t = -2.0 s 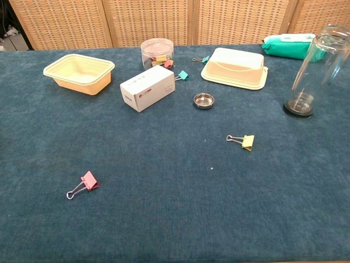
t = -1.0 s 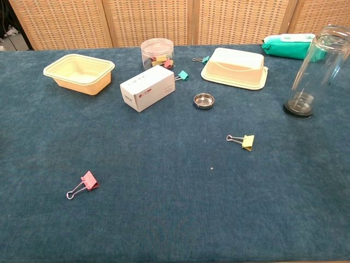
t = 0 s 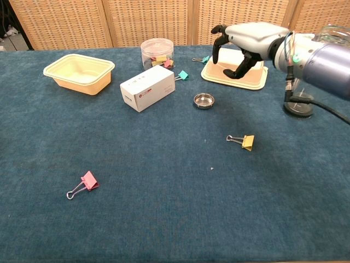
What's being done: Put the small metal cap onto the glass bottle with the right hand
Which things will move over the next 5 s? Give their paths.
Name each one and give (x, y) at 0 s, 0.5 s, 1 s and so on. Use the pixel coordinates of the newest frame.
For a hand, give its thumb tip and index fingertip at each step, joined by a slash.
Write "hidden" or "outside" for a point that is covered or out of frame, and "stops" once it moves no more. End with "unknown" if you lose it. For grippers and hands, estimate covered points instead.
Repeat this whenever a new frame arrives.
small metal cap: (204, 101) (204, 101) (204, 101) (204, 101) (204, 99) (215, 74) (243, 23) (305, 2) (341, 12) (346, 24) (339, 28)
right robot hand: (224, 71)/(215, 63) (209, 91)/(201, 83) (201, 97)/(198, 92) (201, 98)/(200, 95) (202, 95)/(202, 92) (203, 90)/(203, 88) outside outside outside outside (345, 17)/(344, 15)

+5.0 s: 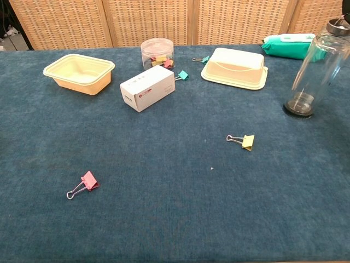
small metal cap: (339, 27) (335, 30) (334, 32) (334, 32) (333, 36) (332, 38) (332, 38) (332, 39) (332, 40) stops
right robot hand: (345, 17)/(345, 15) (340, 20)/(340, 18) (338, 25)/(338, 22) (339, 23)/(331, 22) (340, 22)/(323, 15) (342, 14)/(321, 5) (347, 27)/(325, 21) (349, 37)/(332, 29) (349, 43)/(330, 36) (344, 47)/(327, 39) (342, 47)/(326, 38)

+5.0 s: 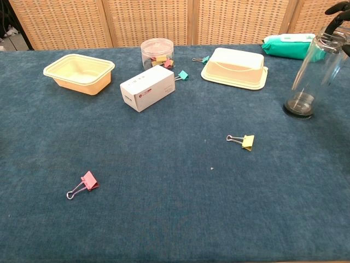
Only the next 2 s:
right robot hand: (342, 47)/(325, 38) (342, 47)/(325, 37) (344, 47)/(327, 37) (343, 45)/(326, 36) (349, 18)/(331, 10)

